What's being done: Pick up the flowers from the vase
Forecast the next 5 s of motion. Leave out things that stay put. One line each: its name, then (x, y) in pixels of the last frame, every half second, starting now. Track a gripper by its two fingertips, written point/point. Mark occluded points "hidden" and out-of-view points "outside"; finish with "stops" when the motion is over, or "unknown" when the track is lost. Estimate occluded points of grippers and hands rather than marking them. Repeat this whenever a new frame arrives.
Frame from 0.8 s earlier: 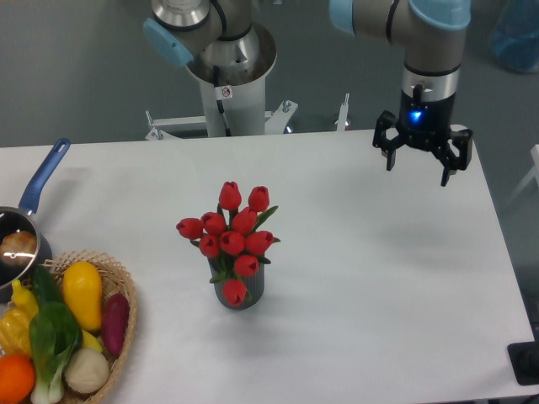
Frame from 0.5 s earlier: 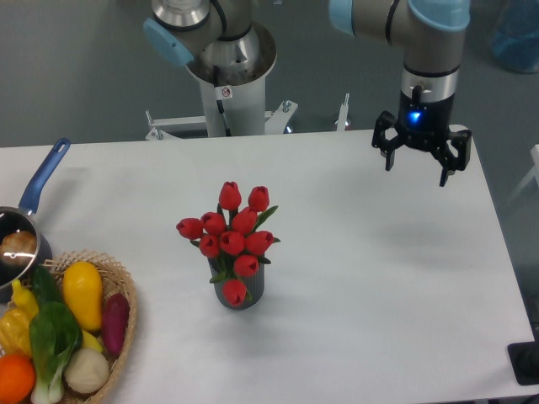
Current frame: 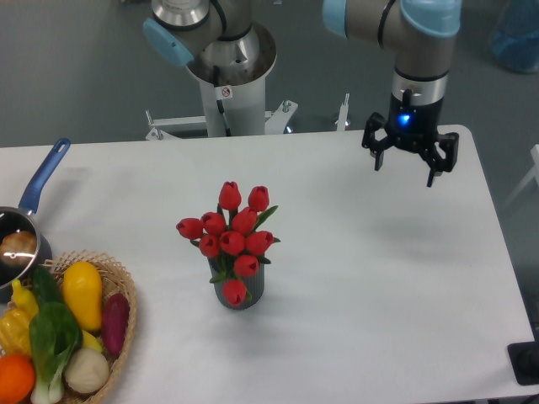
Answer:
red tulip bouquet: (233, 238) (233, 238) (233, 238) (233, 238) (230, 238) (213, 237) (215, 240) (225, 235) (232, 224) (240, 211) (264, 191)
dark gray ribbed vase: (237, 266) (237, 266) (237, 266) (237, 266) (236, 266) (233, 267) (221, 257) stops
gripper: (426, 183)/(379, 168) (395, 189)/(349, 173) (354, 195)/(308, 175) (290, 218)/(251, 189) (252, 237)/(216, 202) (231, 236)/(217, 222) (222, 229)/(222, 229) (230, 223)/(230, 223) (229, 213)/(228, 212) (233, 200)/(232, 199) (253, 184)/(252, 183)

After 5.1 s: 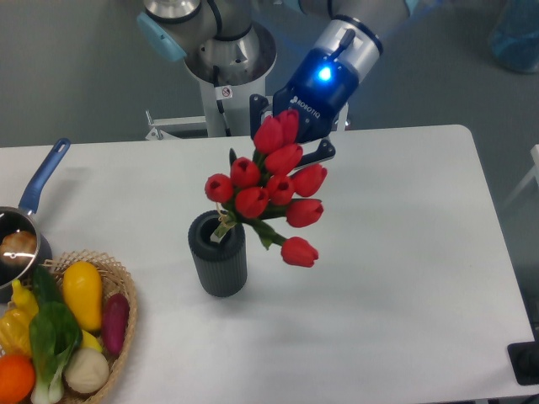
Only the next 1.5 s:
red tulip bouquet: (266, 189) (302, 161) (342, 169) (374, 175)
gripper: (255, 182)/(254, 181) (279, 159)/(277, 158) (318, 159)/(317, 159) (356, 178)/(354, 177)

